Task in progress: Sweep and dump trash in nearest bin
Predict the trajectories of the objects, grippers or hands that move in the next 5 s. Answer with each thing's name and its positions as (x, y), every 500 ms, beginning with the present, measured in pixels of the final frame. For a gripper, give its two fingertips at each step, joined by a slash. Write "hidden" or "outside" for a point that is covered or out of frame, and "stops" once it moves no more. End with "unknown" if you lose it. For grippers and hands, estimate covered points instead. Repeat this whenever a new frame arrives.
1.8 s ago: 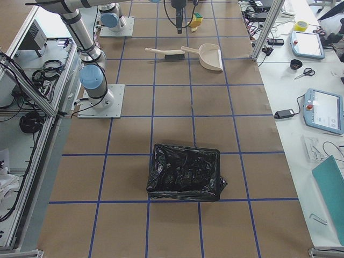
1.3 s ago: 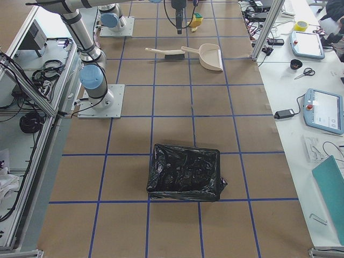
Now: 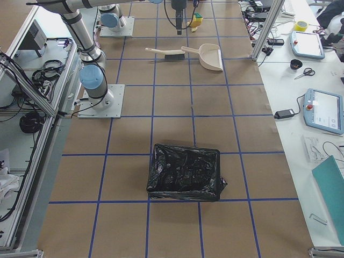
robot's left gripper: outside outside outside outside (192, 2)/(192, 9) (195, 17)/(196, 24) (196, 28)/(196, 36) (193, 35)/(194, 43) (191, 43)/(191, 51) (190, 47)/(188, 55) (188, 51)/(187, 56)
robot's right gripper: (180, 25)/(179, 35) (180, 25)/(179, 35) (178, 27)/(177, 37) (173, 34)/(173, 44) (172, 44)/(171, 54) (168, 45)/(166, 54) (161, 43)/(160, 52) (154, 44)/(153, 53) (152, 47)/(152, 55) (151, 48)/(151, 55) (151, 51)/(151, 54)

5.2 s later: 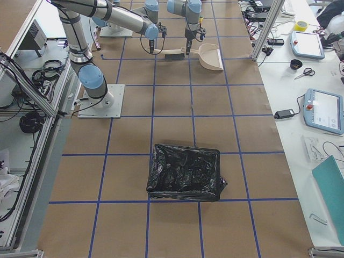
beige hand brush: (169, 53) (170, 54) (172, 55) (173, 57) (176, 57) (184, 54) (186, 48) (185, 40) (183, 34) (177, 30) (178, 29)
beige dustpan: (208, 56) (209, 57) (212, 55) (218, 49) (222, 37) (225, 17) (220, 8) (211, 4) (203, 1) (196, 1) (194, 4)
robot's left gripper: (187, 52)/(187, 56) (189, 50)/(188, 53) (189, 50)/(189, 53) (192, 47)/(191, 50) (202, 31)/(201, 33) (204, 9)/(203, 11) outside outside outside outside outside
robot's right gripper: (151, 51)/(151, 54) (152, 51)/(152, 54) (155, 50)/(155, 52) (159, 50)/(157, 52) (161, 49)/(159, 51) (173, 43)/(170, 44) (181, 39)/(178, 40) (179, 31)/(176, 33) (169, 25)/(167, 27) (161, 22)/(160, 24) (162, 22)/(160, 24)

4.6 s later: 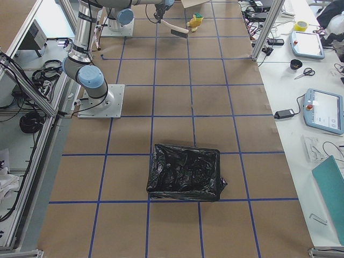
beige hand brush: (175, 29) (178, 28) (181, 28) (182, 27) (183, 26) (184, 27) (185, 28) (192, 22) (194, 19) (194, 20) (194, 24)
beige dustpan: (195, 2) (194, 5) (194, 8) (195, 10) (196, 12) stops
yellow-green sponge: (198, 17) (198, 17) (198, 17) (198, 17) (198, 17) (198, 17) (199, 16) (205, 15) (206, 13) (206, 14) (205, 19)
golden croissant: (195, 25) (195, 25) (195, 25) (195, 24) (196, 24) (196, 24) (196, 23) (200, 17) (201, 11) (202, 11) (203, 14)
small yellow food piece: (190, 24) (190, 24) (190, 24) (191, 23) (192, 23) (192, 23) (193, 22) (198, 15) hidden hidden hidden
robot's left gripper: outside outside outside outside (195, 1)/(192, 1) (196, 2)/(192, 2) stops
robot's right gripper: (161, 22)/(160, 24) (163, 22)/(161, 24) (166, 21)/(165, 23) (166, 22)/(165, 24) (167, 21)/(166, 23) (167, 22)/(166, 24) (170, 23)/(169, 25) (175, 18)/(174, 21) (175, 18)/(176, 21) (174, 18)/(174, 21) (172, 20)/(171, 22)

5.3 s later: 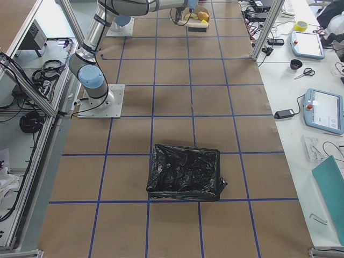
beige hand brush: (194, 26) (196, 24) (198, 22) (199, 19) (199, 16) (198, 12) (196, 19) (185, 33) (168, 49) (166, 52) (166, 53)
beige dustpan: (196, 15) (196, 15) (196, 15) (196, 15) (196, 15) (196, 15) (196, 14) (195, 9) (194, 1) hidden hidden
yellow-green sponge: (204, 21) hidden hidden hidden hidden (198, 20) (198, 19) hidden hidden hidden hidden
robot's left gripper: (197, 3)/(193, 3) (197, 4)/(193, 3) (197, 4)/(193, 3) (197, 4)/(193, 3) (197, 4)/(193, 3) (197, 3)/(193, 3) (197, 2)/(193, 2) outside outside outside outside
robot's right gripper: (176, 23)/(175, 25) (184, 20)/(183, 22) (183, 20)/(183, 22) (182, 23)/(183, 26) (181, 22)/(183, 25) (181, 15)/(183, 18) (181, 19)/(181, 22) (162, 35)/(162, 37) (148, 48)/(148, 51) (147, 50)/(147, 52) (147, 51)/(147, 53)

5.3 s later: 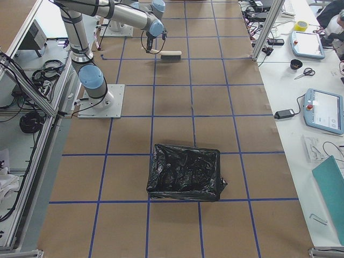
robot's right gripper: (147, 51)/(147, 53) (147, 48)/(147, 55) (149, 47)/(148, 54) (158, 36)/(158, 44) (176, 19)/(175, 28) (187, 26)/(186, 36) (186, 32)/(185, 43) (186, 35)/(185, 45) (188, 34)/(188, 45) stops

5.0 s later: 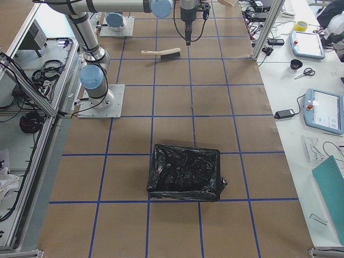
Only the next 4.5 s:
beige dustpan: (228, 1) (222, 20) (216, 37) (206, 50) (204, 53) (205, 54) stops
robot's left gripper: outside (202, 13)/(201, 16) (192, 33)/(191, 35) (184, 41)/(183, 43) (184, 44)/(183, 47) (185, 45)/(184, 48) (186, 47)/(186, 50) (186, 48)/(186, 51) (185, 49)/(185, 52) (184, 49)/(184, 54)

